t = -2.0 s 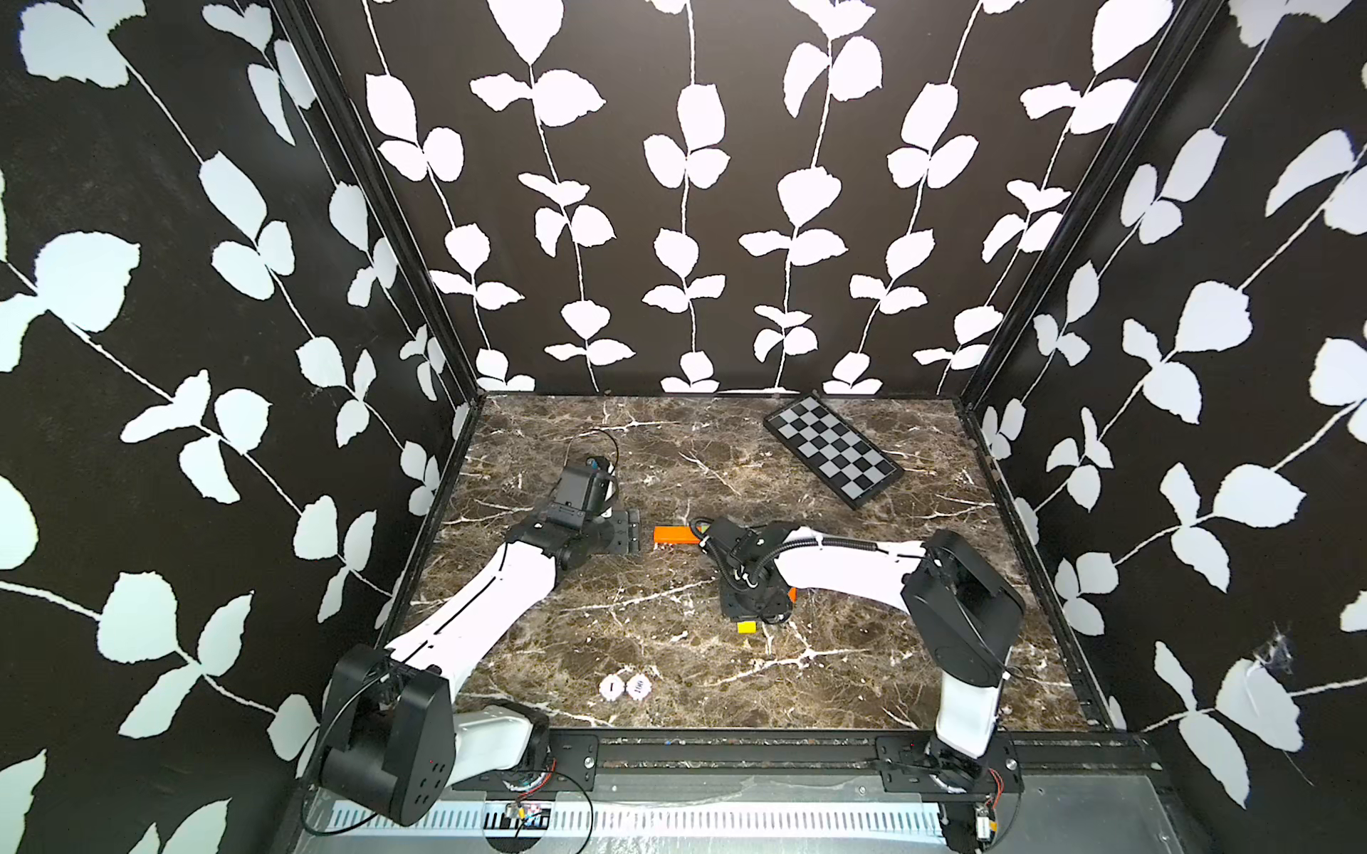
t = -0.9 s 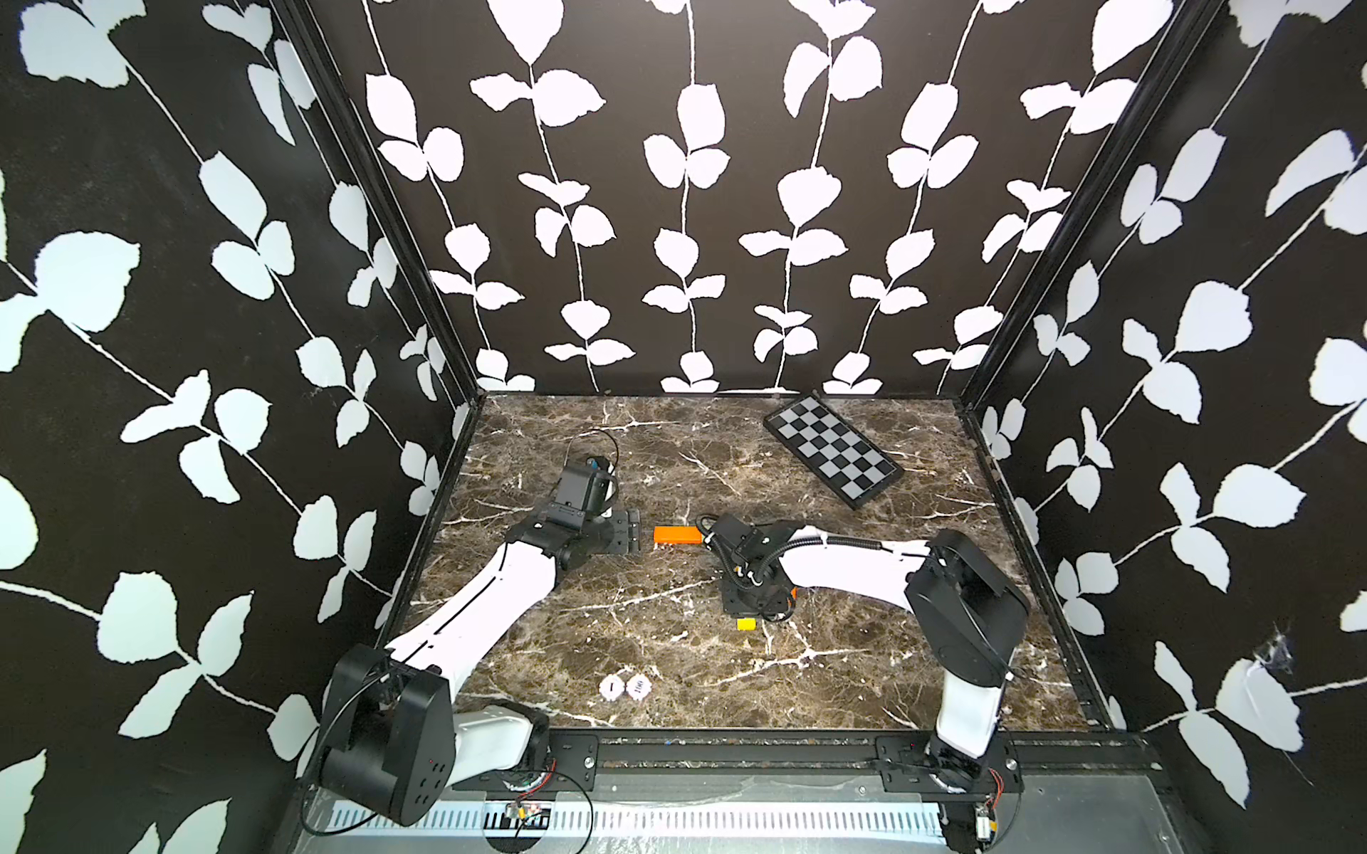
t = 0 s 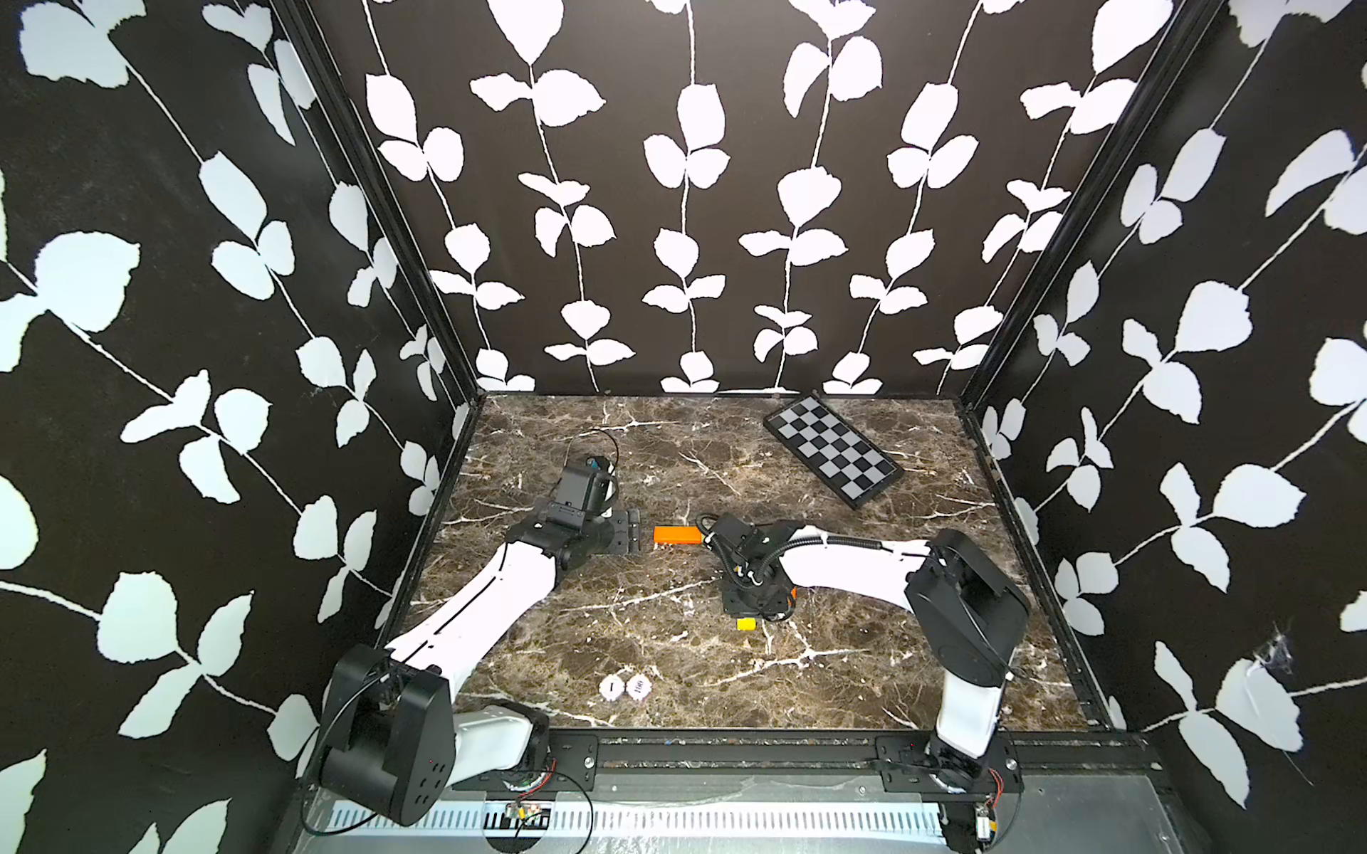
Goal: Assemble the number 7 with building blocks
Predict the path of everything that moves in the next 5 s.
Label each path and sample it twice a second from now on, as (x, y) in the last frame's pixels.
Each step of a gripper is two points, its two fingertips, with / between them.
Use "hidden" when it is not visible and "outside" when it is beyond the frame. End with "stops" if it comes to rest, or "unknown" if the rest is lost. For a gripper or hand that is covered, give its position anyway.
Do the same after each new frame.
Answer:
orange rectangular block: (788, 581) (788, 581) (788, 581) (788, 581) (788, 581) (788, 581) (788, 581) (788, 581) (790, 581) (806, 619) (799, 661)
right gripper: (733, 611)/(758, 608) (728, 609)/(763, 607) (726, 608)/(765, 606) (731, 598)/(768, 595) (769, 591)/(804, 591) (784, 589)/(818, 591) (775, 586)/(809, 588) (775, 582)/(804, 584) (777, 581)/(803, 581) (793, 617)/(819, 615) (787, 659)/(812, 657)

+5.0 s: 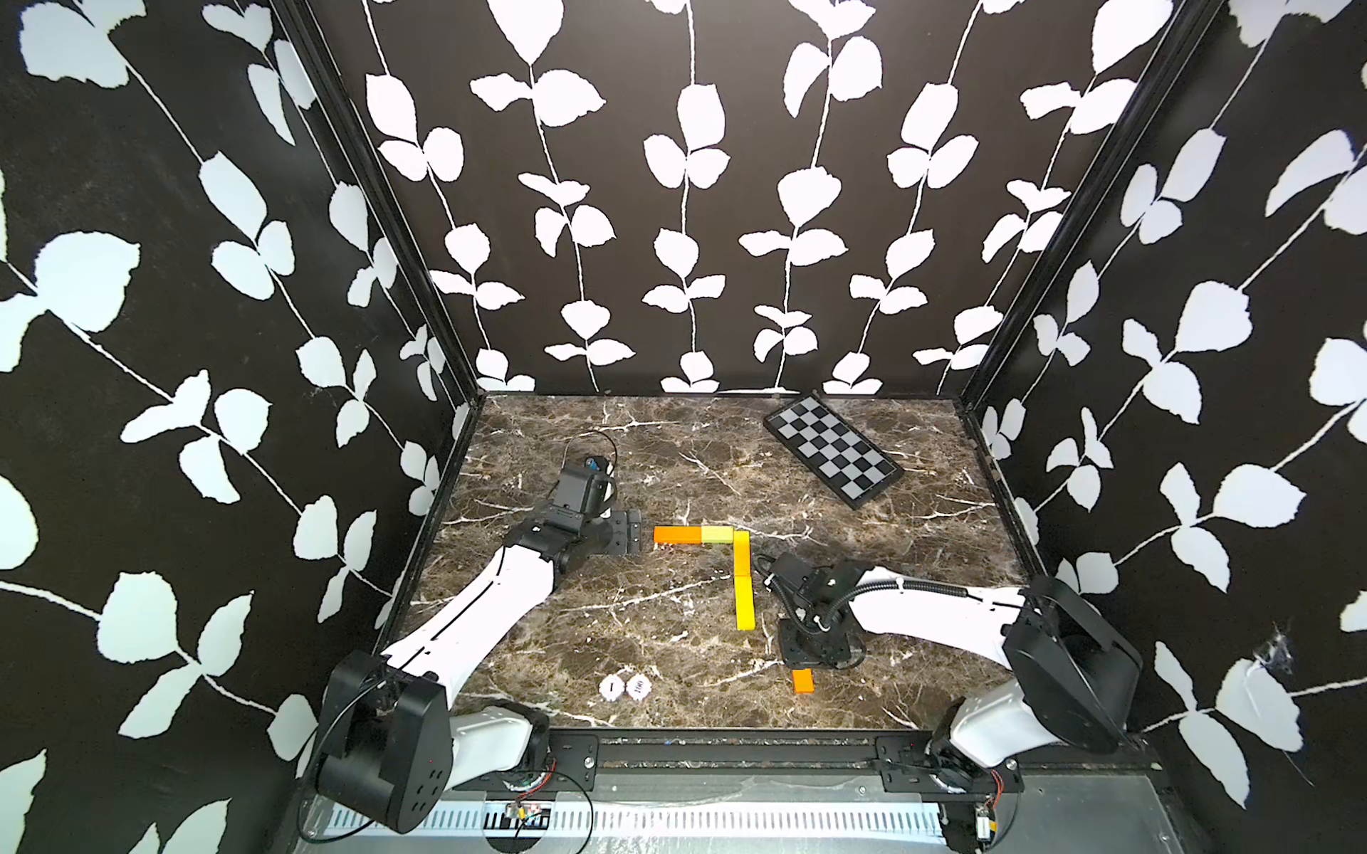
orange rectangular block: (799, 664) (780, 667) (762, 670) (752, 666) stops
right gripper: (786, 662)/(812, 660) (767, 666)/(793, 663) (749, 670)/(775, 666) (739, 666)/(765, 662) stops

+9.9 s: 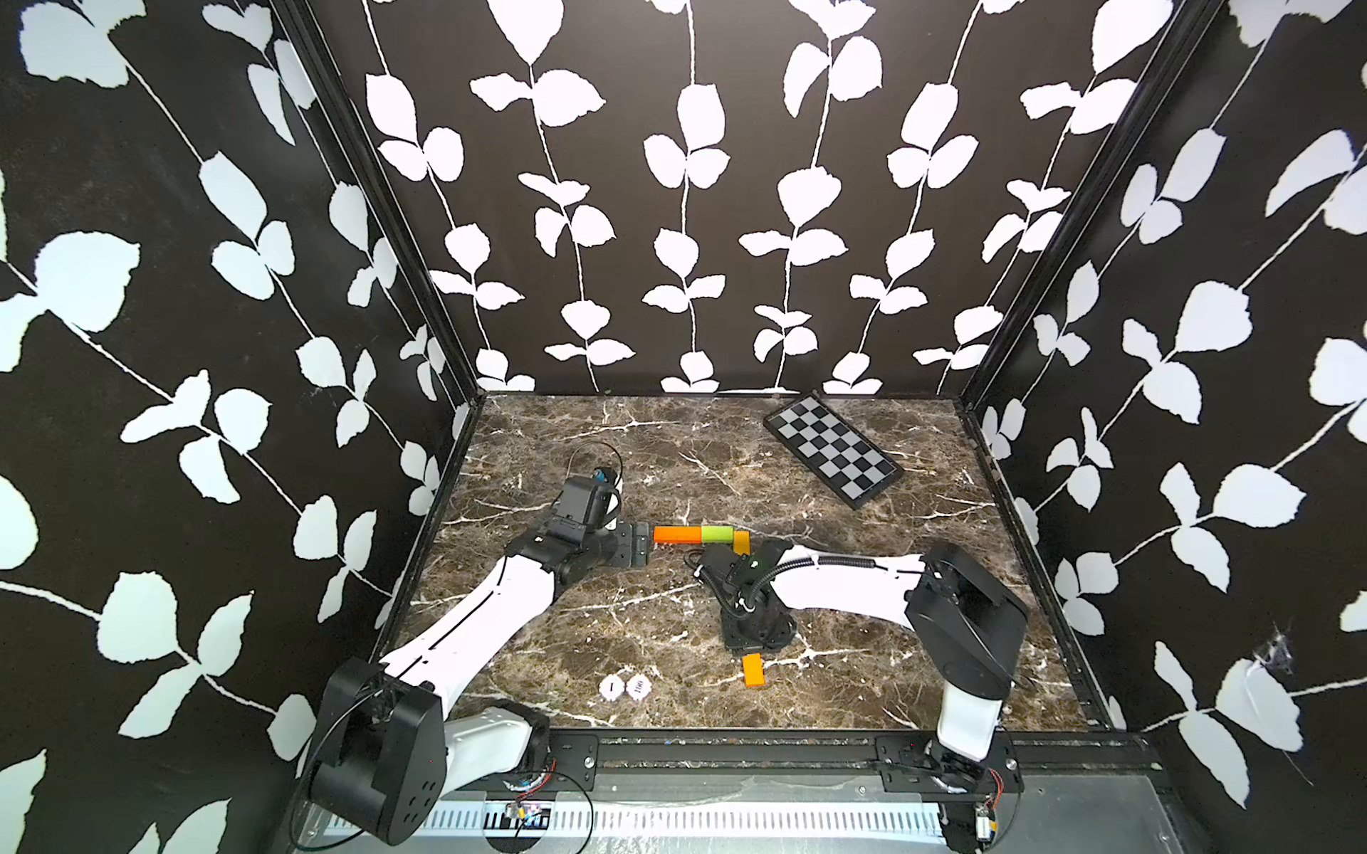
left gripper: (649, 529)/(649, 562) (647, 529)/(647, 562) (647, 529)/(647, 562) (647, 529)/(645, 563) (647, 529)/(645, 564) (647, 529)/(645, 564) (646, 529)/(644, 564) (645, 528)/(643, 562) (648, 527)/(646, 562) (634, 505)/(630, 540) (554, 506)/(606, 520)
right gripper: (737, 649)/(765, 647) (737, 649)/(765, 647) (737, 649)/(765, 647) (733, 647)/(768, 645) (730, 645)/(769, 643) (728, 644)/(769, 641) (730, 638)/(769, 636) (739, 615)/(775, 613) (775, 591)/(784, 565) (850, 546)/(911, 519) (891, 532)/(972, 521)

